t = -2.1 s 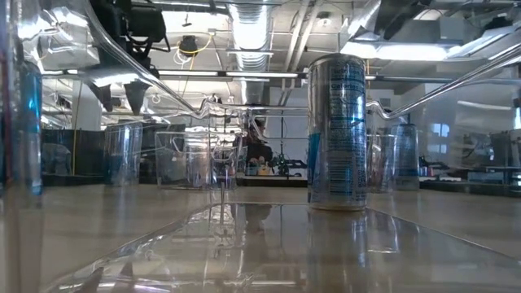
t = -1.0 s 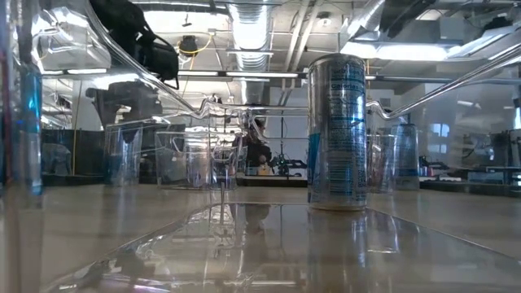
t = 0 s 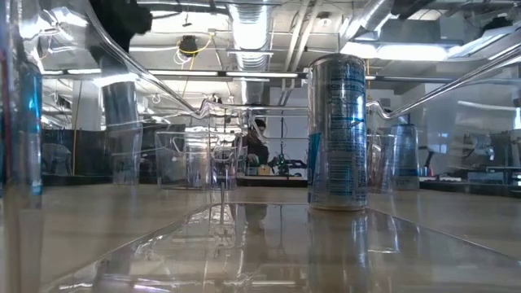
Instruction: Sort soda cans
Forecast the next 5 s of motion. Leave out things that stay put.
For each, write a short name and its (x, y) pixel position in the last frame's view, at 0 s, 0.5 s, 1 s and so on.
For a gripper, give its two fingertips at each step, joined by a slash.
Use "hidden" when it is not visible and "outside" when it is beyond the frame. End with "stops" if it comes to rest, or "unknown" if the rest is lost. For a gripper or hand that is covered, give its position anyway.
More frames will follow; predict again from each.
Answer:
silver and blue Red Bull can: (120, 99) (160, 75) (201, 43) (243, 11) (256, 70) (269, 105) (277, 114) (272, 124) (268, 132) stops
clear plastic bin: (277, 159) (277, 159) (277, 159) (277, 159) (277, 159) (282, 159) (290, 159) stops
robot's left gripper: (116, 81)/(126, 76) (162, 61)/(166, 52) (223, 12)/outside outside (270, 43)/(250, 27) (286, 78)/(268, 70) (281, 94)/(263, 86) (284, 91)/(266, 81) (284, 83)/(265, 72) (285, 82)/(266, 72) (271, 60)/(249, 44)
robot's right gripper: (393, 16)/(401, 20) (406, 36)/(413, 36) (407, 43)/(415, 42) (406, 45)/(416, 44) (407, 44)/(416, 43) (406, 44)/(415, 43) (405, 44)/(414, 43) (404, 43)/(413, 43) (406, 38)/(413, 39) (414, 40)/(418, 42) (418, 40)/(421, 43)

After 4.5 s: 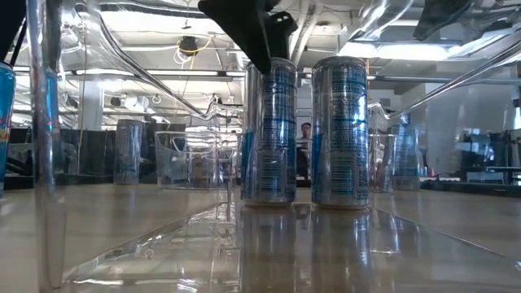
robot's left gripper: (285, 82)/(266, 72) (271, 60)/(249, 44) outside outside outside (195, 9)/(188, 3) (161, 28)/(155, 14) (99, 54)/(67, 26) (37, 72)/outside (15, 92)/outside (12, 97)/outside
robot's right gripper: (414, 40)/(418, 42) (418, 40)/(421, 43) (476, 25)/(466, 39) outside outside outside outside outside outside outside outside

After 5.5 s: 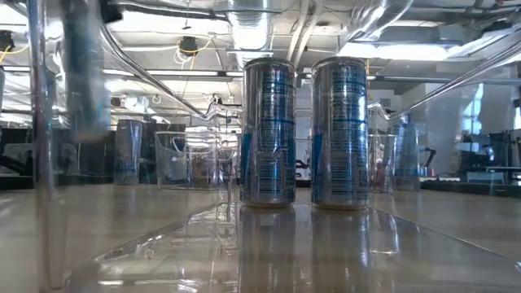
silver and blue Red Bull can: (85, 67) (154, 30) (197, 32) (224, 60) (251, 88) (277, 103) (304, 118) (326, 130) stops
robot's left gripper: (90, 50)/(60, 28) outside outside (250, 18)/outside (254, 49)/(224, 30) (256, 52)/(229, 30) (259, 55)/(230, 26) (269, 42)/(242, 14) (360, 6)/outside (332, 10)/outside (336, 75)/(373, 58)
robot's right gripper: outside outside outside outside outside outside outside outside outside outside outside/(515, 3)

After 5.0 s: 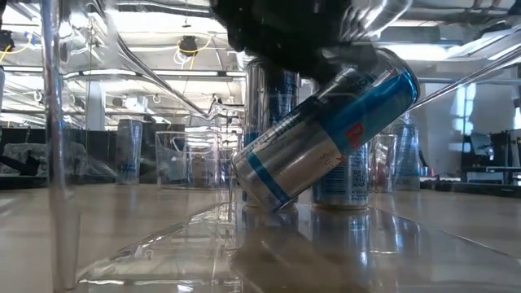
silver and blue Red Bull can: (271, 132) (280, 133) (291, 135) (289, 136) (288, 136) (288, 136) (288, 136) (288, 136) (293, 136) (297, 135) (297, 135)
silver and blue Red Bull can: (326, 130) (322, 133) (303, 180) (287, 180) (289, 180) (289, 180) (286, 181) (282, 181) (306, 153) (356, 45) (330, 1)
silver and blue Red Bull can: (340, 133) (342, 134) (344, 135) (344, 135) (344, 135) (344, 135) (344, 135) (344, 135) (347, 135) (353, 136) (353, 136)
clear plastic bin: (296, 159) (304, 155) (301, 153) (275, 151) (270, 151) (270, 151) (270, 151) (270, 151) (297, 151) (348, 153) (348, 153)
robot's left gripper: (336, 75)/(373, 58) (323, 117)/(353, 115) (328, 128)/(343, 129) (317, 112)/(304, 103) (295, 119)/(256, 114) (314, 114)/(284, 106) (310, 176)/(271, 183) (305, 180)/(277, 189) (338, 139)/(321, 143) (391, 10)/outside outside
robot's right gripper: outside/(515, 3) outside/(514, 3) outside/(515, 4) outside/(519, 4) outside/(519, 5) outside/(495, 17) outside/(489, 19) outside/(489, 18) outside/(489, 18) outside outside

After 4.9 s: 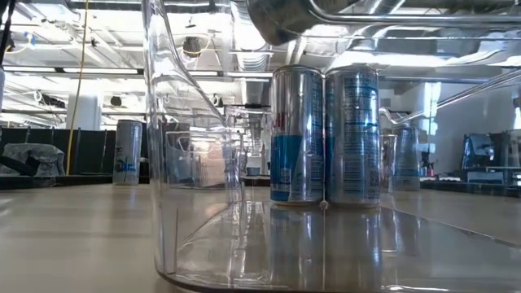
silver and blue Red Bull can: (330, 2) (332, 1) (332, 3) (332, 3) (335, 2) (335, 2) (336, 1) (337, 1) (339, 0) (342, 0) (362, 0)

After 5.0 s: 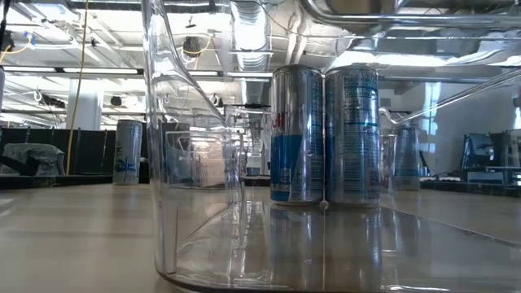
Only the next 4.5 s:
silver and blue Red Bull can: (362, 0) (349, 42) (373, 90) (378, 119) (381, 125) stops
robot's left gripper: outside outside outside (184, 1)/outside outside outside (108, 13)/outside (143, 0)/outside outside outside
robot's right gripper: outside outside/(352, 5) (389, 21)/(369, 54) (386, 46)/(366, 75) (384, 42)/(361, 78) outside outside outside outside outside

